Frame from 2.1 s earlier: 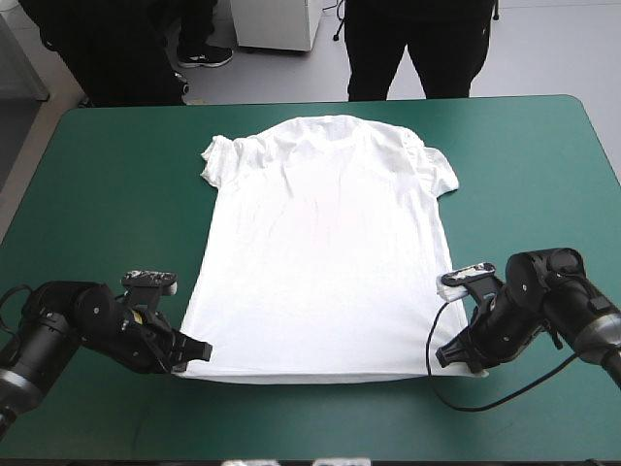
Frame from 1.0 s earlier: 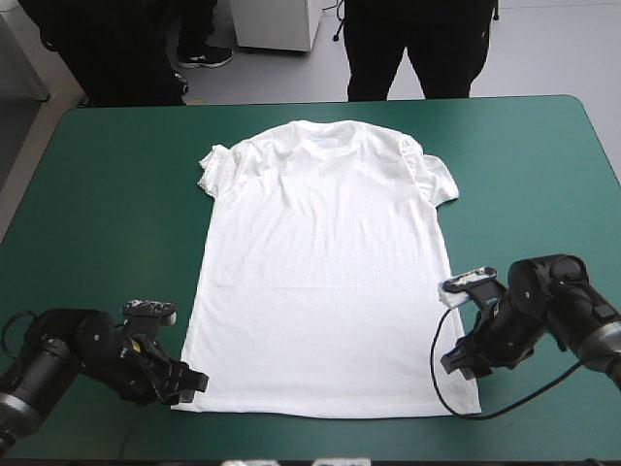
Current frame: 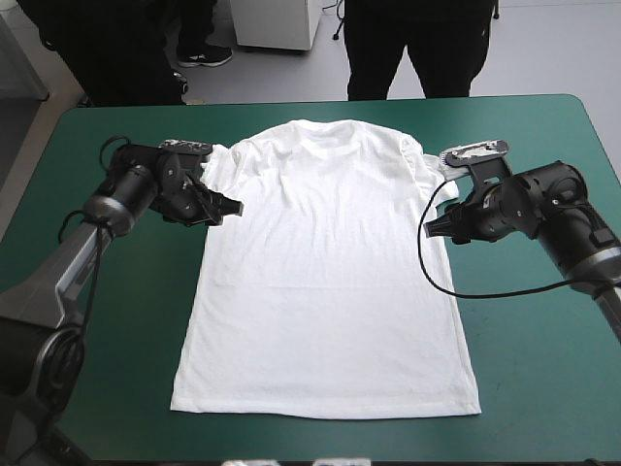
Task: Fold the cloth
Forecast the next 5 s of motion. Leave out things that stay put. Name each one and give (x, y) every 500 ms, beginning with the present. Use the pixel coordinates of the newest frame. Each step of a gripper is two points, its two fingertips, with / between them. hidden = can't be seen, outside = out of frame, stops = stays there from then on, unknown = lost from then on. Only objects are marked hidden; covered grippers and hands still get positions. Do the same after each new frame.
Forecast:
white T-shirt: (325, 277) (325, 277) (325, 277) (325, 277) (325, 277) (324, 267) (322, 236) (319, 203) (317, 178) (316, 166) (328, 89)
left gripper: (200, 225)/(217, 222) (198, 231)/(218, 230) (201, 230)/(216, 230) (204, 230)/(213, 229) (207, 229)/(211, 229) (202, 206)/(206, 205) (173, 173)/(177, 174) (143, 141)/(147, 142) (130, 102)/(134, 104) (154, 51)/(158, 53) (185, 15)/(188, 17)
right gripper: (449, 226)/(463, 243) (439, 228)/(454, 242) (436, 228)/(448, 238) (434, 229)/(442, 234) (432, 229)/(436, 230) (430, 206)/(434, 207) (450, 168)/(454, 170) (472, 129)/(475, 132) (482, 91)/(484, 94) (468, 56)/(470, 59) (463, 29)/(466, 31)

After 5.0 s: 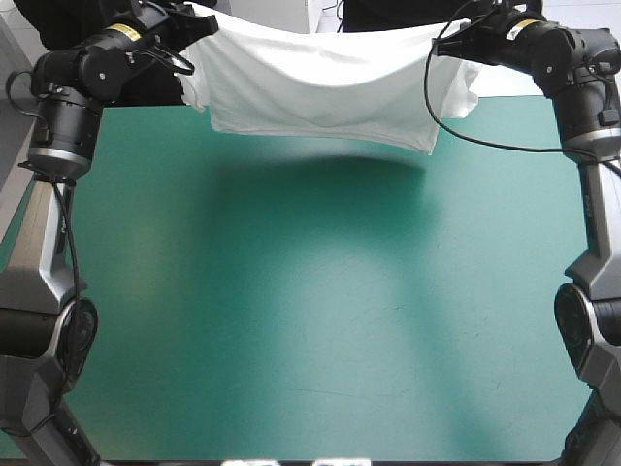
white T-shirt: (329, 82) (341, 150) (336, 186) (333, 218) (334, 237) (335, 255) stops
left gripper: (187, 12)/(191, 14) (215, 137)/(219, 136) (207, 204)/(211, 202) (195, 260)/(201, 259) (191, 285)/(203, 284) (187, 310)/(204, 310) (181, 294)/(199, 287) (175, 264)/(191, 247) (169, 237)/(184, 211) (168, 239)/(184, 214) (168, 241)/(184, 216)
right gripper: (463, 26)/(466, 29) (447, 122)/(451, 123) (448, 199)/(452, 199) (458, 257)/(464, 257) (458, 280)/(470, 279) (458, 304)/(476, 302) (463, 294)/(481, 293) (469, 273)/(486, 273) (474, 253)/(489, 254) (474, 253)/(483, 254) (460, 251)/(465, 252)

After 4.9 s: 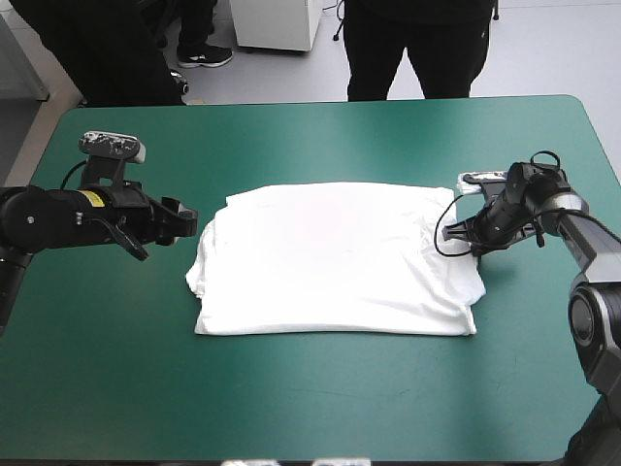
left gripper: (168, 241)/(184, 216) (167, 243)/(183, 218) (167, 244)/(183, 224) (168, 244)/(185, 230) (185, 250)/(199, 249) (201, 258)/(208, 260) (207, 243)/(211, 243) (248, 254)/(251, 254) (242, 256)/(264, 258) (209, 232)/(228, 234) (188, 291)/(206, 291)
right gripper: (474, 253)/(478, 254) (425, 245)/(430, 245) (430, 227)/(439, 233) (446, 208)/(460, 220) (453, 198)/(469, 214) (454, 197)/(469, 212) (454, 197)/(470, 212) (454, 197)/(470, 212) (454, 197)/(470, 212) (454, 197)/(470, 212) (467, 194)/(484, 210)

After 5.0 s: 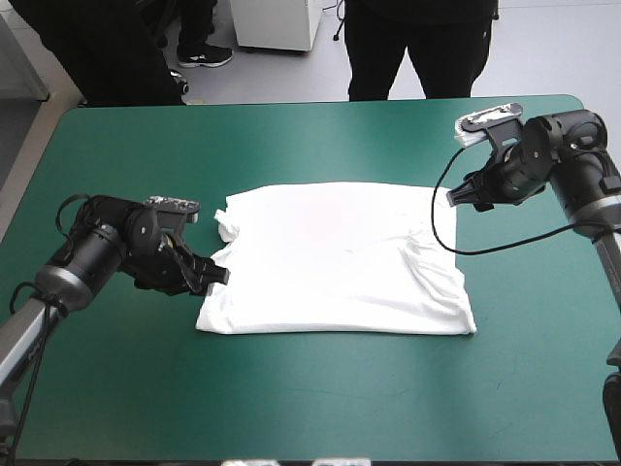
white T-shirt: (337, 260) (337, 260) (337, 260) (337, 260) (338, 260) (338, 260) (338, 260) (339, 258) (340, 242) (341, 226) (341, 209)
left gripper: (187, 292)/(206, 292) (192, 321)/(211, 320) (198, 327)/(217, 324) (206, 326)/(214, 324) (209, 326)/(213, 325) (209, 326)/(213, 325) (210, 322)/(213, 321) (212, 312)/(216, 311) (214, 274)/(218, 273) (217, 234)/(221, 234) (220, 192)/(224, 193)
right gripper: (468, 194)/(484, 210) (469, 194)/(486, 211) (470, 194)/(486, 211) (478, 234)/(494, 249) (467, 292)/(483, 303) (450, 322)/(465, 327) (448, 328)/(459, 329) (460, 322)/(464, 323) (464, 278)/(468, 280) (462, 235)/(466, 237) (453, 191)/(457, 194)

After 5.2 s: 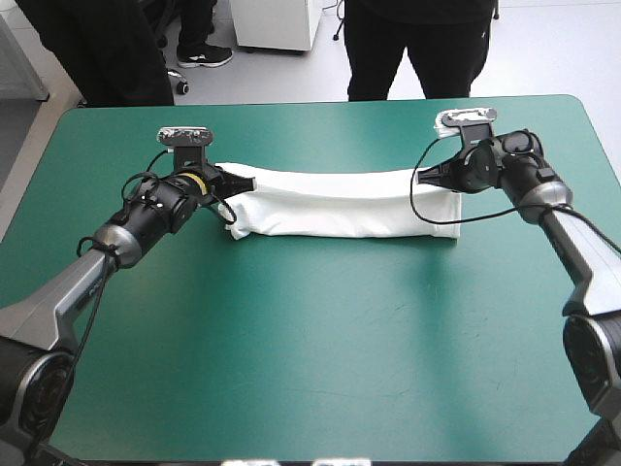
left gripper: (221, 176)/(225, 178) (229, 187)/(233, 191) (213, 187)/(224, 202) (254, 199)/(263, 209) (310, 215)/(314, 216) (324, 221)/(328, 220) (325, 221)/(329, 220) (325, 221)/(329, 220) (324, 221)/(328, 220) (324, 221)/(328, 220) (312, 215)/(316, 214)
right gripper: (449, 175)/(453, 178) (438, 192)/(444, 199) (438, 176)/(449, 190) (457, 169)/(469, 184) (480, 165)/(492, 179) (470, 183)/(484, 192) (443, 196)/(445, 209) (434, 199)/(435, 209) (433, 206)/(434, 210) (433, 175)/(434, 179) (431, 160)/(432, 164)

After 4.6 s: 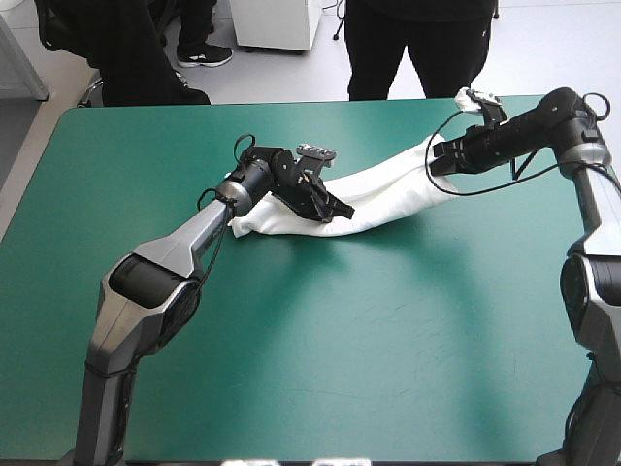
white T-shirt: (341, 195) (335, 193) (320, 195) (307, 196) (297, 198) (286, 201) (284, 201) (284, 201) (285, 201) (327, 209) (394, 220)
left gripper: (324, 221)/(328, 220) (309, 214)/(313, 213) (219, 151)/(223, 149) (174, 126)/(178, 124) (160, 130)/(164, 128) (147, 133)/(151, 131) (140, 133)/(143, 131) (133, 132)/(137, 130) (133, 133)/(137, 131) (136, 134)/(139, 132) (137, 136)/(141, 134)
right gripper: (433, 166)/(434, 170) (431, 158)/(432, 162) (378, 158)/(380, 162) (350, 151)/(352, 157) (340, 140)/(341, 147) (330, 128)/(331, 138) (328, 151)/(330, 161) (327, 182)/(332, 192) (330, 197)/(333, 204) (374, 210)/(377, 214) (442, 226)/(445, 229)

